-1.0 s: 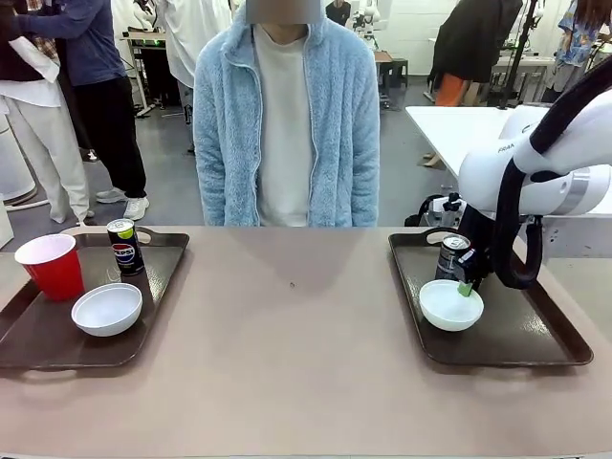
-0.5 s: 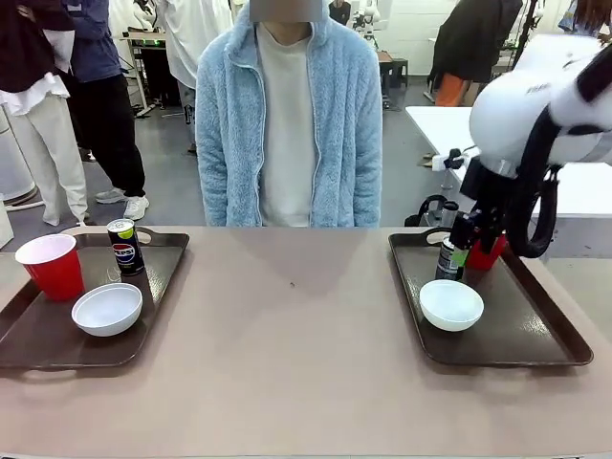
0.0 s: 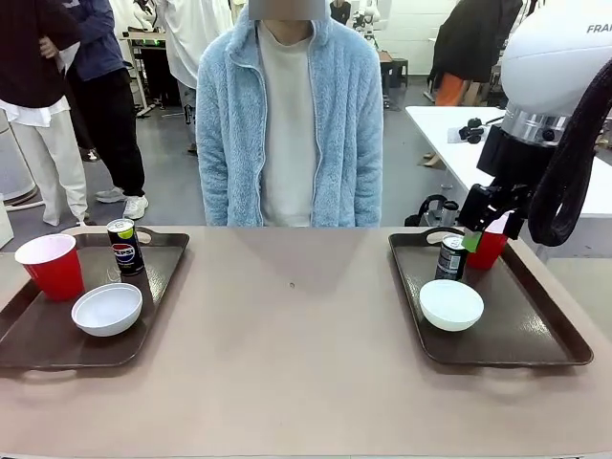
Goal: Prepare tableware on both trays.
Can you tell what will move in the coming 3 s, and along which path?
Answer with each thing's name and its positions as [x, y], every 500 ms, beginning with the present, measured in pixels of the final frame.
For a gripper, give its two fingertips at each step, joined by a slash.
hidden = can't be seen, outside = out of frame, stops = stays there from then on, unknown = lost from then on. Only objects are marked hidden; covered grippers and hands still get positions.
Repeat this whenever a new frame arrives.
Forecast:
robot's right gripper: [508, 238]/[469, 248] [505, 241]/[466, 251] [500, 239]/[461, 246] [535, 197]/[524, 161] [549, 219]/[565, 169] [567, 226]/[580, 176] [558, 227]/[572, 177]

